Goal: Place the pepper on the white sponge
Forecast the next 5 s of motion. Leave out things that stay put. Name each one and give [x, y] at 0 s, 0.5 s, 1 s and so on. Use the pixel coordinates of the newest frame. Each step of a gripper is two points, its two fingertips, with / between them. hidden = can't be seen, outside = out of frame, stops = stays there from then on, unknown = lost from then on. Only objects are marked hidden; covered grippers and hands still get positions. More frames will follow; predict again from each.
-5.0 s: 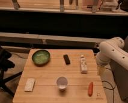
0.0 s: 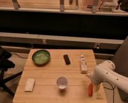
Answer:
red-orange pepper: [91, 89] [91, 88] [90, 86] [90, 85] [90, 84] [90, 82] [90, 81] [90, 79] [90, 78] [90, 77] [90, 75]
robot's right gripper: [95, 91]/[87, 77] [95, 92]/[86, 79] [95, 95]/[86, 81] [96, 97]/[87, 83] [94, 94]/[88, 86] [92, 90]/[91, 89] [92, 87]/[92, 86] [92, 83]/[91, 82] [92, 80]/[91, 80] [92, 77]/[91, 77] [91, 74]/[90, 73]

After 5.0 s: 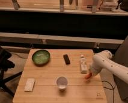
red-orange pepper: [90, 75] [89, 74] [89, 73] [88, 71] [88, 70] [88, 69] [87, 68] [87, 67] [86, 65] [86, 64] [85, 63]
robot's right gripper: [91, 74]/[90, 73] [92, 72]/[91, 71] [92, 70]/[91, 69] [92, 67]/[92, 66] [91, 65]/[91, 65] [91, 65]/[90, 63] [90, 64]/[89, 63] [89, 64]/[87, 62] [90, 65]/[86, 61] [88, 64]/[86, 61] [88, 64]/[85, 61]

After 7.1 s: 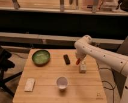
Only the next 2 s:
red-orange pepper: [79, 61] [71, 64] [72, 61] [68, 62] [64, 63]
robot's right gripper: [79, 60]/[78, 60] [71, 63]/[71, 63] [72, 60]/[72, 60] [66, 61]/[65, 61] [65, 62]/[65, 62]

